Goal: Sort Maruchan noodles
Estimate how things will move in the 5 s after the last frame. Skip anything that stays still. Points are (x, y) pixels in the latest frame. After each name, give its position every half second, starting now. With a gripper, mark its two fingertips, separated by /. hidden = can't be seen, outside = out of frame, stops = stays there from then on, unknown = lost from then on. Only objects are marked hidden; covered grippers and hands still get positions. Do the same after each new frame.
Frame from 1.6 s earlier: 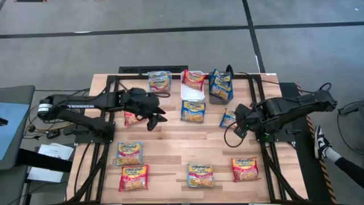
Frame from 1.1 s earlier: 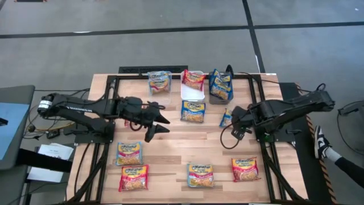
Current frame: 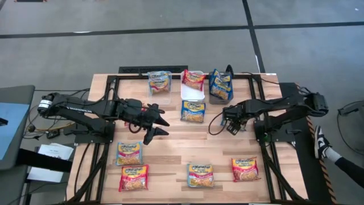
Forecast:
dark blue noodle packet: (233, 120) (232, 120) (231, 121) (227, 116) (220, 103) (221, 90) (221, 91) (221, 92) (221, 93) (221, 92) hidden
robot's right gripper: (235, 125)/(240, 119) (235, 126)/(237, 123) (235, 126)/(235, 125) (229, 128)/(229, 128) (223, 105)/(223, 105) (223, 90)/(223, 89) (224, 89)/(224, 88) (222, 92)/(223, 92) (221, 96)/(222, 94) (222, 95)/(224, 90) (220, 100)/(221, 96)

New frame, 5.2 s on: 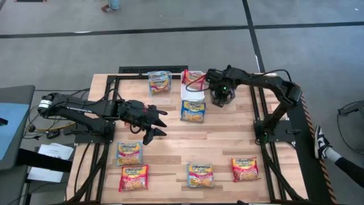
robot's left gripper: (167, 127)/(166, 134) (167, 127)/(166, 134) (166, 127)/(165, 135) (165, 125)/(165, 133) (162, 122)/(163, 129) (140, 118)/(141, 125) (129, 125)/(131, 130) (130, 134)/(132, 140) (130, 136)/(132, 141) (130, 139)/(132, 144) (131, 144)/(133, 149)
robot's right gripper: (221, 98)/(223, 94) (222, 98)/(223, 95) (221, 97)/(223, 94) (222, 99)/(224, 95) (220, 102)/(221, 99) (218, 106)/(219, 102) (216, 109)/(217, 105) (215, 110)/(216, 106) stops

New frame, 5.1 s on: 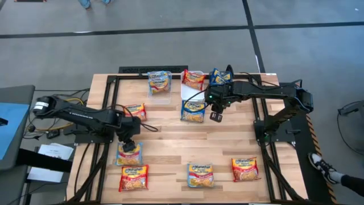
light blue noodle packet: (129, 154) (131, 155) (133, 155) (141, 152) (148, 148) (152, 147) (152, 148) (152, 149) (152, 149) (153, 150) (157, 141)
robot's left gripper: (132, 145)/(133, 150) (134, 148)/(135, 152) (138, 151)/(138, 151) (147, 147)/(147, 147) (153, 141)/(153, 141) (157, 139)/(157, 139) (157, 138)/(157, 139) (157, 140)/(158, 143) (155, 145)/(155, 149) (156, 147)/(156, 147) (162, 140)/(162, 140)

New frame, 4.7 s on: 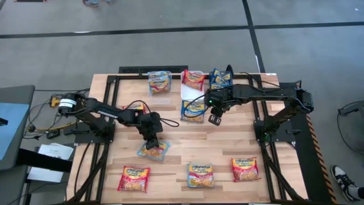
light blue noodle packet: (154, 150) (159, 135) (162, 126) (161, 126) (161, 126) (162, 127) (163, 126) (163, 115) (160, 88) (158, 81) (159, 80)
robot's left gripper: (158, 147)/(158, 147) (164, 131)/(164, 131) (162, 122)/(162, 122) (161, 123)/(161, 124) (160, 123)/(162, 127) (160, 124)/(162, 128) (162, 125)/(162, 125) (164, 117)/(164, 117) (155, 84)/(155, 84) (154, 80)/(154, 80) (158, 77)/(158, 77)
robot's right gripper: (212, 113)/(214, 109) (212, 112)/(214, 108) (212, 112)/(213, 108) (212, 112)/(214, 108) (212, 112)/(214, 108) (212, 112)/(214, 108) (212, 112)/(214, 108) (210, 110)/(211, 106) (208, 104)/(210, 101) (209, 100)/(211, 97) (209, 100)/(211, 97)

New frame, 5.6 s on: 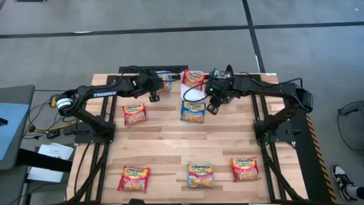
robot's left gripper: (159, 82)/(159, 82) (158, 83)/(158, 83) (159, 85)/(159, 85) (161, 85)/(161, 85) (162, 88)/(162, 88) (161, 85)/(161, 85) (164, 91)/(164, 91) (164, 89)/(163, 89) (164, 84)/(163, 89) (163, 83)/(162, 88) (161, 78)/(162, 84)

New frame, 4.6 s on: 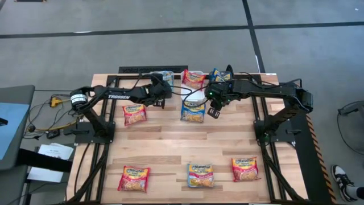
robot's left gripper: (162, 82)/(162, 87) (162, 79)/(163, 84) (163, 81)/(164, 87) (163, 82)/(165, 89) (152, 87)/(155, 93) (146, 98)/(149, 104) (146, 107)/(148, 113) stops
robot's right gripper: (212, 106)/(213, 103) (211, 107)/(213, 103) (211, 107)/(213, 103) (211, 108)/(213, 102) (209, 116)/(212, 109) (215, 136)/(216, 128) (229, 149)/(231, 142) (239, 162)/(241, 154) (246, 172)/(250, 165) (246, 172)/(251, 165) (243, 174)/(248, 168)

